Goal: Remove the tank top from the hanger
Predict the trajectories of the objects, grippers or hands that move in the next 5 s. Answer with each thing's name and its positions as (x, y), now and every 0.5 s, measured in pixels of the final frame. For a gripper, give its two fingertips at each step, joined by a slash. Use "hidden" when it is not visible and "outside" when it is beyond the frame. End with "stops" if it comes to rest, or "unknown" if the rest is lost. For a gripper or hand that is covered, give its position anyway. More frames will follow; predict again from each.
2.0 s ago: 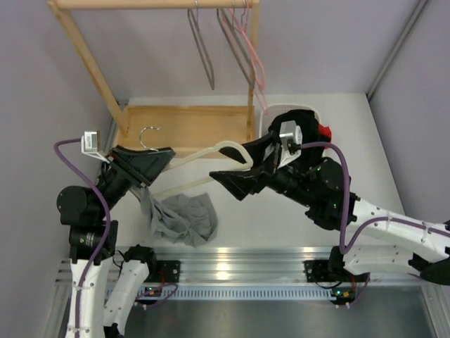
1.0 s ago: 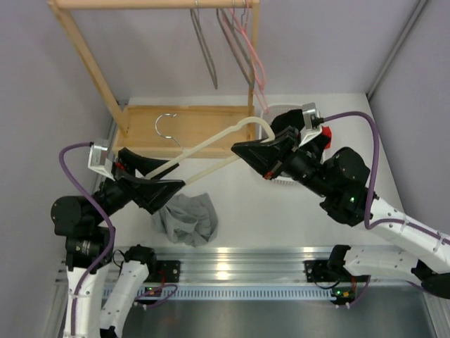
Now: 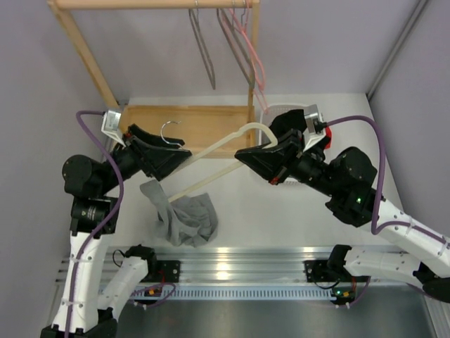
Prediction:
cream plastic hanger: (209, 162) (206, 163) (203, 169) (199, 161) (189, 135) (177, 128) (172, 119) (167, 136) (167, 152) (169, 156) (170, 156)
gray tank top: (181, 215) (181, 218) (179, 220) (179, 220) (179, 218) (179, 217) (187, 230) (231, 191) (286, 122) (310, 77) (300, 108)
robot's left gripper: (184, 141)/(190, 152) (194, 152)/(192, 168) (193, 163)/(193, 163) (192, 154)/(192, 154) (175, 132)/(175, 132) (161, 128)/(161, 128) (153, 122)/(153, 122) (155, 128)/(155, 128) (161, 142)/(161, 142) (164, 144)/(164, 145) (166, 143)/(166, 143)
robot's right gripper: (236, 153)/(236, 153) (233, 154)/(233, 154) (229, 156)/(229, 156) (220, 181)/(228, 159) (188, 219)/(192, 194) (169, 217)/(169, 217) (193, 252)/(193, 252) (262, 148)/(262, 148) (304, 49)/(304, 49) outside (312, 75)/(312, 75)

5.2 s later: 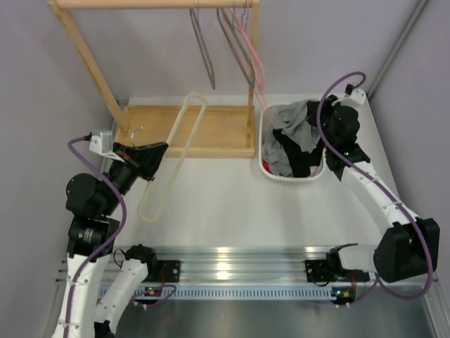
cream plastic hanger: (171, 156) (169, 159) (166, 155) (165, 130) (169, 85) (174, 46) (175, 42) (167, 43) stops
gray tank top: (294, 125) (287, 132) (287, 135) (289, 136) (290, 136) (290, 135) (290, 135) (291, 134) stops
robot's left gripper: (166, 143)/(166, 143) (164, 147)/(164, 147) (161, 146)/(161, 146) (164, 119)/(164, 119) (164, 58)/(164, 58) (171, 18)/(171, 18) (177, 13)/(178, 13) (155, 41)/(173, 38) (108, 89)/(138, 85) (117, 164)/(145, 168) (143, 174)/(168, 180)
robot's right gripper: (310, 102)/(310, 102) (293, 134)/(293, 134) (287, 133)/(293, 135) (289, 114)/(309, 121) (290, 114)/(311, 120) (296, 110)/(317, 116) (300, 110)/(321, 115) (298, 114)/(319, 119) (291, 123)/(311, 125) (295, 165)/(313, 160) (299, 178)/(319, 174)

